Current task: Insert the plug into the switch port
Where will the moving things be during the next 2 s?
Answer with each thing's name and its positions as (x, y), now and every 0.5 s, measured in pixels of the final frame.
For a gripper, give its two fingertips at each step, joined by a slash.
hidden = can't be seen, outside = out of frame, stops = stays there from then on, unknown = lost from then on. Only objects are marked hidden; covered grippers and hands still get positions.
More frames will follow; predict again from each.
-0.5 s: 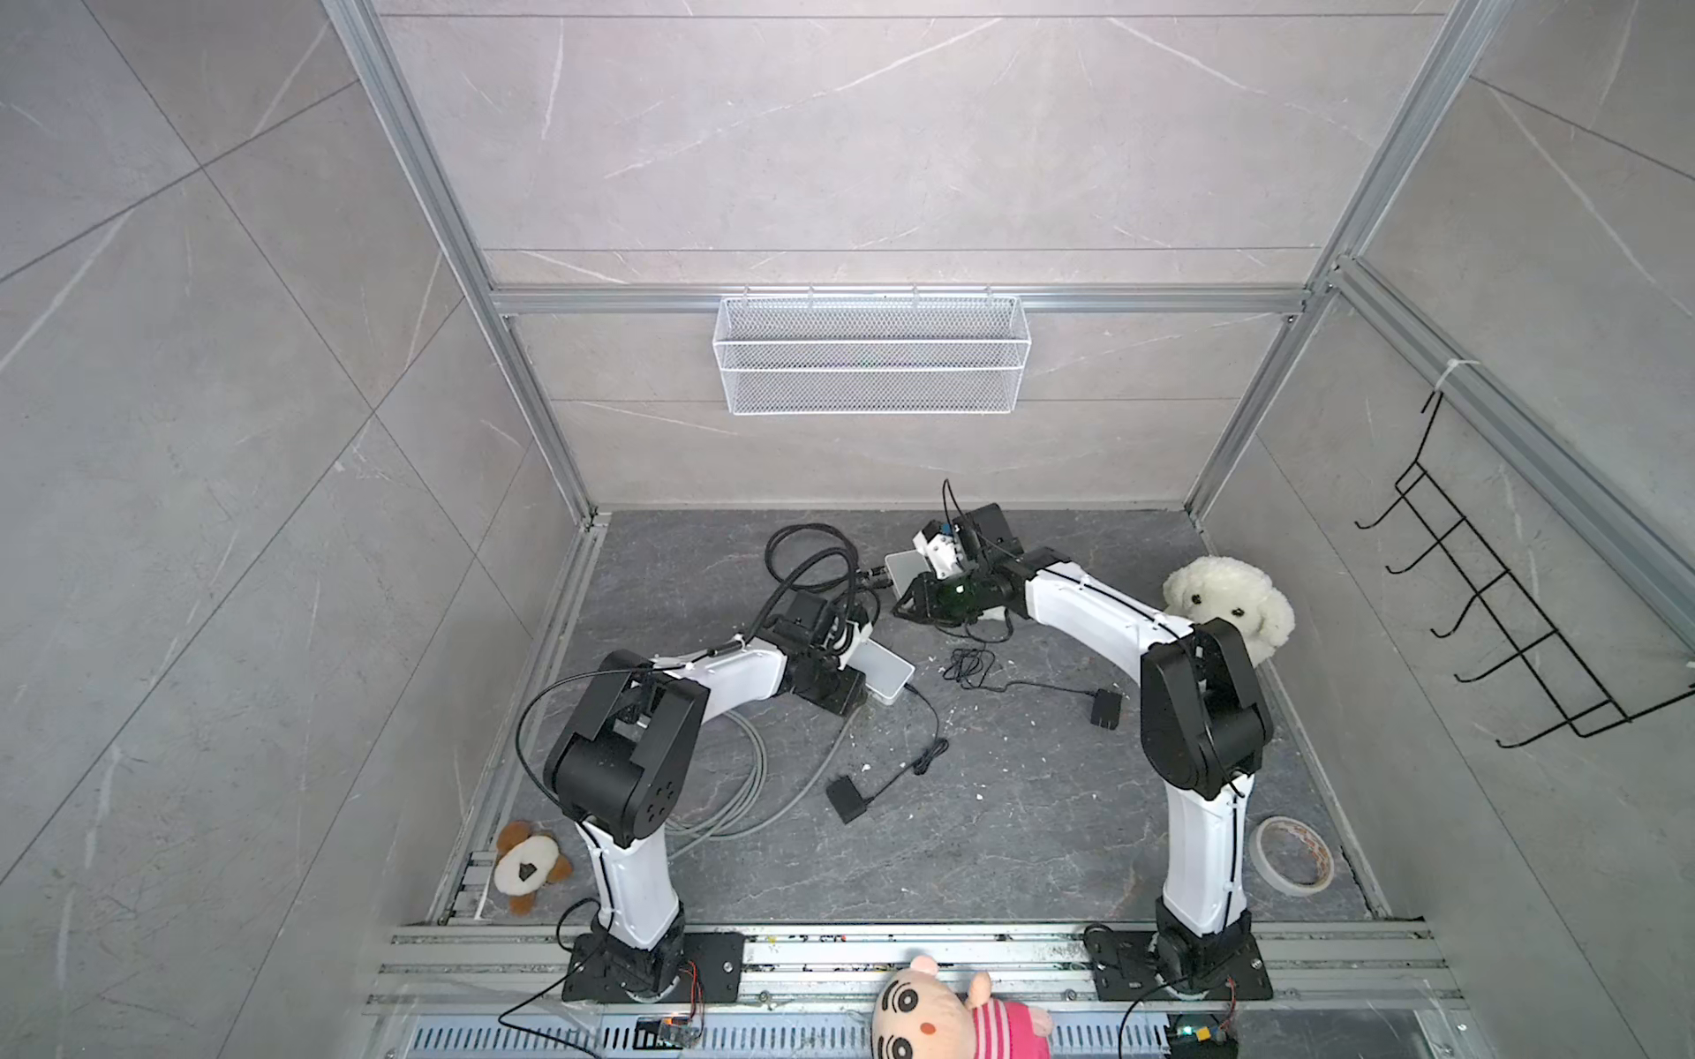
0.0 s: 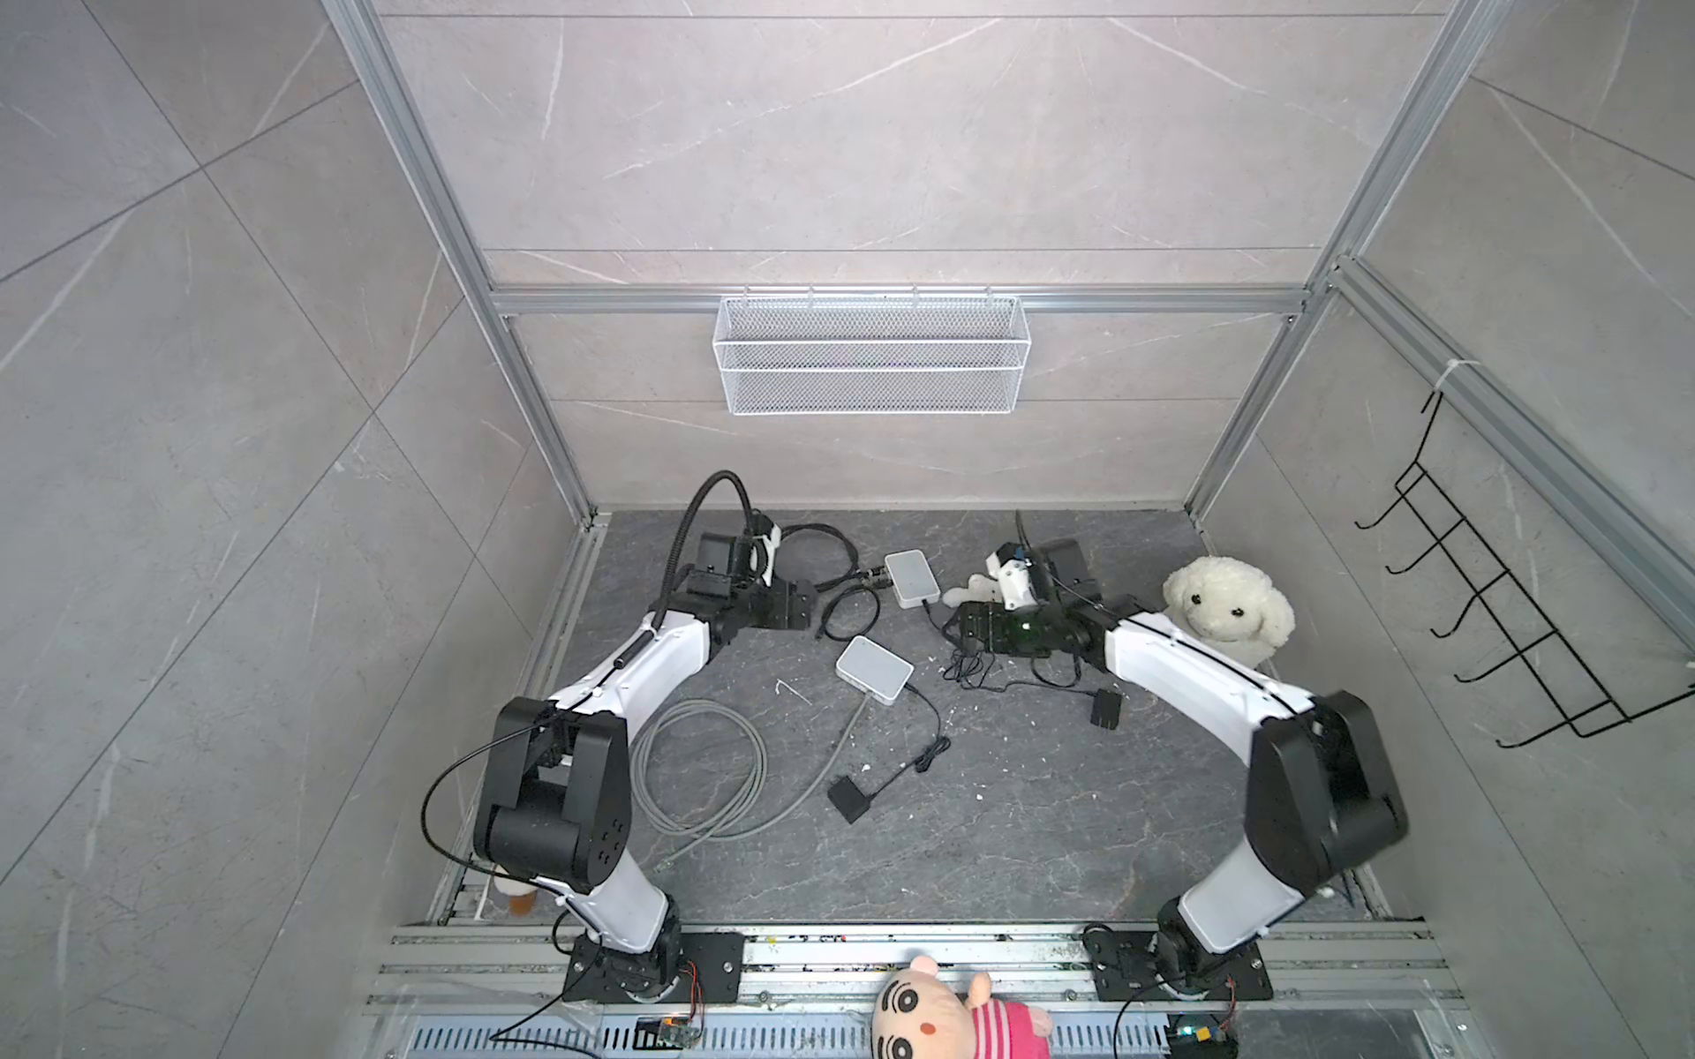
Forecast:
robot's left gripper: (757, 593)/(814, 597) (665, 663)/(728, 656) (641, 677)/(705, 669) stops
robot's right gripper: (945, 632)/(996, 636) (1054, 653)/(1123, 653) (1067, 659)/(1134, 660) (1064, 659)/(1126, 659) (1062, 652)/(1124, 651)

